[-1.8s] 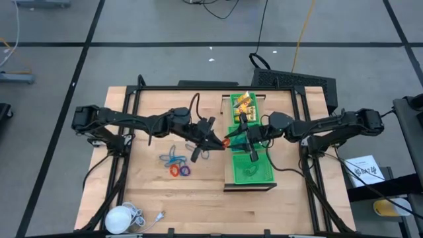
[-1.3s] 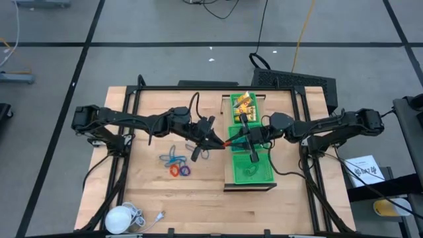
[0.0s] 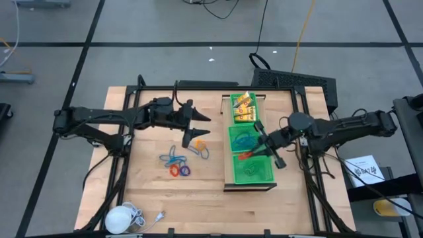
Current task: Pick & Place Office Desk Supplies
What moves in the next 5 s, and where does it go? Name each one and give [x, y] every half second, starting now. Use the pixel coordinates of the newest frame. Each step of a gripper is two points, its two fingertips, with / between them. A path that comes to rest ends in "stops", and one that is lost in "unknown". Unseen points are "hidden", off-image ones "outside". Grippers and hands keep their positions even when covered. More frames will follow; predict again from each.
red hair tie: [245, 155] [258, 169] stops
blue rubber band: [204, 153] [204, 153] [204, 153] [204, 153] [204, 153] [204, 153] [204, 153] [204, 153] [204, 153] [204, 147] [208, 138]
robot's left gripper: [210, 120]/[210, 132] [199, 114]/[199, 124] [199, 115]/[199, 125] [199, 116]/[199, 126] [196, 132]/[197, 141] [197, 143]/[201, 150] [198, 146]/[202, 152] [198, 147]/[202, 154] [199, 148]/[201, 151] [202, 145]/[202, 145] [206, 134]/[206, 134]
robot's right gripper: [247, 155]/[247, 155] [261, 169]/[261, 168] [261, 170]/[260, 169] [263, 172]/[258, 165] [268, 164]/[263, 157] [265, 159]/[260, 152] [265, 159]/[260, 152] [265, 159]/[260, 152] [265, 159]/[261, 152] [264, 159]/[260, 152] [255, 145]/[254, 137]

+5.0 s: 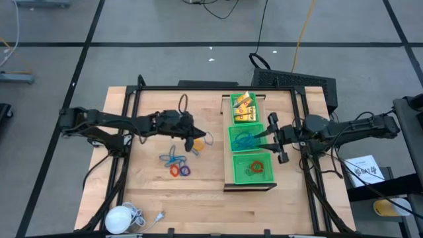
blue rubber band: [208, 138] [211, 135] [218, 134] [223, 133] [224, 133] [224, 133] [232, 134] [245, 136] [251, 137] stops
robot's left gripper: [206, 134]/[206, 135] [210, 129]/[210, 130] [214, 128]/[214, 128] [222, 129]/[222, 130] [222, 132]/[222, 132] [222, 127]/[222, 131] [211, 118]/[212, 129] [206, 121]/[207, 130] [204, 118]/[206, 126] [203, 122]/[204, 130] [190, 136]/[191, 144]
robot's right gripper: [256, 145]/[254, 138] [248, 141]/[247, 134] [238, 137]/[237, 128] [221, 139]/[220, 127] [217, 134]/[217, 129] [217, 135]/[217, 134] [228, 134]/[228, 134] [244, 136]/[244, 136] [248, 137]/[247, 136] [248, 141]/[247, 133] [248, 141]/[247, 133]

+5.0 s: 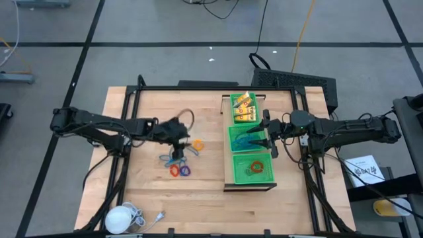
blue rubber band: [193, 150] [193, 150] [193, 150] [194, 148] [196, 138] [204, 131] [213, 132] [219, 134] [226, 135] [228, 134] [228, 131]
robot's left gripper: [190, 137]/[191, 145] [192, 145]/[192, 153] [190, 148]/[191, 155] [190, 148]/[190, 149] [194, 142]/[194, 142] [202, 133]/[202, 133] [210, 134]/[210, 134] [215, 136]/[215, 137] [223, 138]/[223, 138] [224, 136]/[224, 137] [224, 133]/[224, 135]
robot's right gripper: [248, 141]/[247, 133] [248, 141]/[247, 133] [248, 141]/[247, 133] [248, 141]/[247, 133] [248, 141]/[247, 133] [247, 140]/[246, 131] [236, 139]/[235, 130] [228, 139]/[226, 126] [219, 143]/[217, 131] [217, 140]/[216, 134] [216, 137]/[216, 137]

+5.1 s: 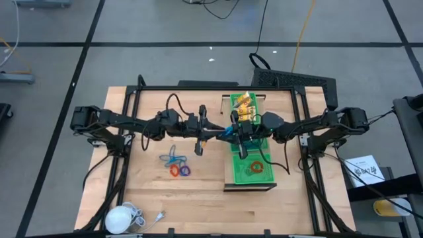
blue rubber band: [228, 130] [238, 137] [247, 139] stops
blue rubber band: [167, 158] [167, 158] [167, 158] [167, 158] hidden hidden hidden hidden hidden [181, 145] [200, 141]
robot's left gripper: [224, 130]/[224, 133] [216, 121]/[216, 134] [211, 125]/[212, 137] [212, 126]/[213, 138] [193, 139]/[196, 149] [169, 148]/[175, 155] [158, 150]/[164, 157] [166, 154]/[168, 156] [168, 153]/[168, 154] [178, 142]/[178, 142] [202, 137]/[202, 137]
robot's right gripper: [216, 137]/[216, 137] [224, 138]/[224, 137] [242, 138]/[242, 138] [244, 140]/[243, 135] [247, 142]/[245, 132] [248, 142]/[246, 132] [248, 142]/[246, 132] [248, 142]/[246, 132] [248, 142]/[246, 132] [247, 141]/[246, 132] [239, 139]/[238, 131]

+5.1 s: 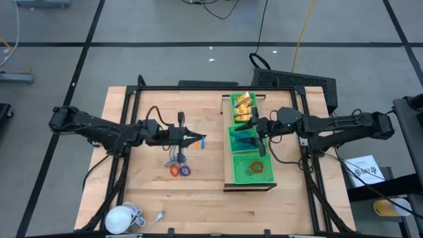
blue rubber band: [203, 142] [214, 139] [216, 137] [215, 135] [214, 134] [213, 134] [221, 136] [238, 137] [246, 140] stops
robot's left gripper: [205, 137]/[205, 137] [216, 133]/[216, 134] [218, 132]/[218, 132] [218, 131]/[218, 132] [218, 130]/[218, 131] [217, 123]/[218, 130] [214, 125]/[215, 139] [212, 125]/[214, 138] [212, 125]/[214, 138] [212, 126]/[214, 138] [205, 132]/[209, 143]
robot's right gripper: [237, 139]/[235, 131] [222, 140]/[221, 129] [217, 145]/[215, 131] [213, 144]/[211, 132] [212, 140]/[212, 137] [212, 139]/[212, 139] [220, 132]/[220, 132] [237, 134]/[237, 134] [247, 138]/[247, 137] [247, 142]/[246, 135] [245, 140]/[244, 131]

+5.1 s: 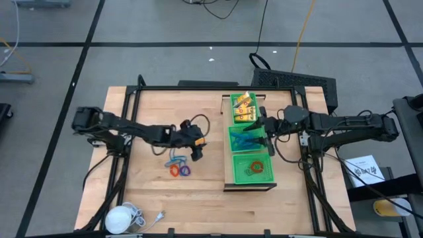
yellow hair tie: [200, 143] [199, 142] [199, 142] [199, 141] [210, 137] [213, 132] [215, 129] [216, 130] [225, 138] [240, 150] [256, 164]
robot's left gripper: [203, 134]/[207, 144] [196, 135]/[201, 143] [196, 137]/[199, 143] [197, 136]/[198, 137] [213, 132]/[213, 133] [218, 127]/[218, 127] [218, 125]/[218, 126] [218, 125]/[218, 126] [218, 125]/[218, 126] [210, 119]/[213, 130] [205, 116]/[209, 126]
robot's right gripper: [245, 140]/[244, 131] [245, 139]/[243, 131] [245, 139]/[243, 131] [245, 139]/[243, 131] [236, 139]/[235, 130] [224, 138]/[223, 130] [217, 141]/[215, 133] [215, 139]/[213, 131] [214, 135]/[214, 134] [224, 136]/[223, 135] [257, 169]/[256, 168]

